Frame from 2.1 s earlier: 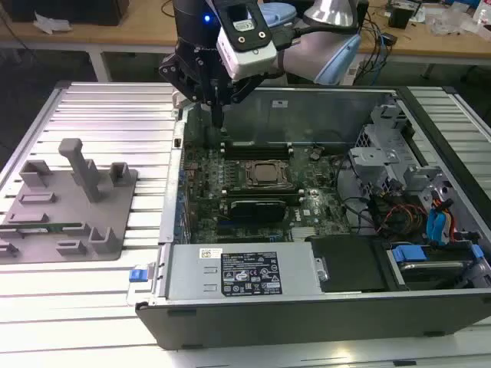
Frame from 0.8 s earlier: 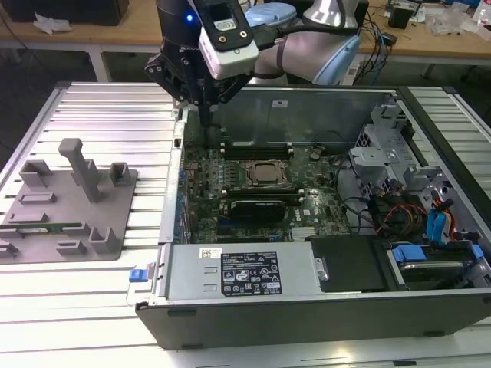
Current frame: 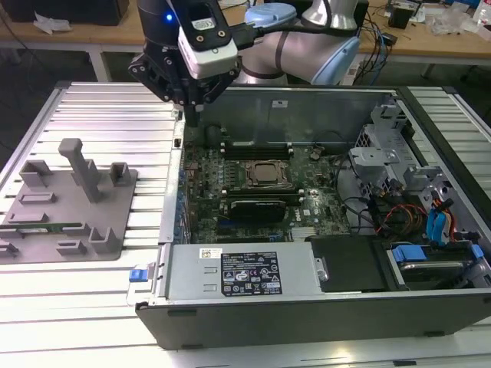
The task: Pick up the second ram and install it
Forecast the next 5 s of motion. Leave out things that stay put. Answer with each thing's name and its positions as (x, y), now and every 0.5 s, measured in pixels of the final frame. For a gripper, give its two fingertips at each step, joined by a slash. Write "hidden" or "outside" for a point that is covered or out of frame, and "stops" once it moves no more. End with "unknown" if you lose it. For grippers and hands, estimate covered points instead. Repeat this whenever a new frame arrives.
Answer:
gripper: (192, 136)/(192, 136) (186, 136)/(186, 136) (181, 136)/(181, 136) (176, 136)/(176, 136) (169, 136)/(169, 136) (166, 136)/(166, 136) (161, 136)/(161, 136) (156, 136)/(156, 136) (148, 136)/(148, 136) (143, 136)/(143, 136) (138, 136)/(138, 136)

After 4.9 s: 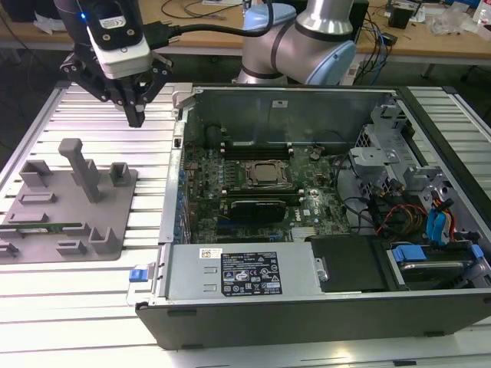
gripper: (139, 136)/(139, 136) (133, 136)/(133, 136) (126, 136)/(126, 136) (113, 137)/(113, 137) (100, 137)/(100, 137) (86, 138)/(86, 138) (74, 141)/(74, 141) (56, 146)/(56, 146) (45, 149)/(45, 149) (33, 152)/(33, 152) (27, 155)/(27, 155)

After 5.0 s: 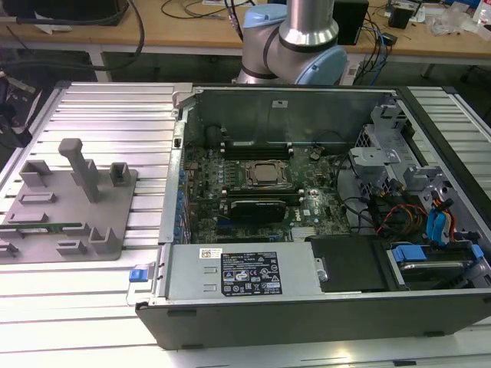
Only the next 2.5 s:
gripper: (27, 155)/(27, 155) (20, 160)/(20, 160) (17, 164)/(17, 164) (14, 167)/(14, 167) (10, 171)/(10, 171) (6, 175)/(6, 175)

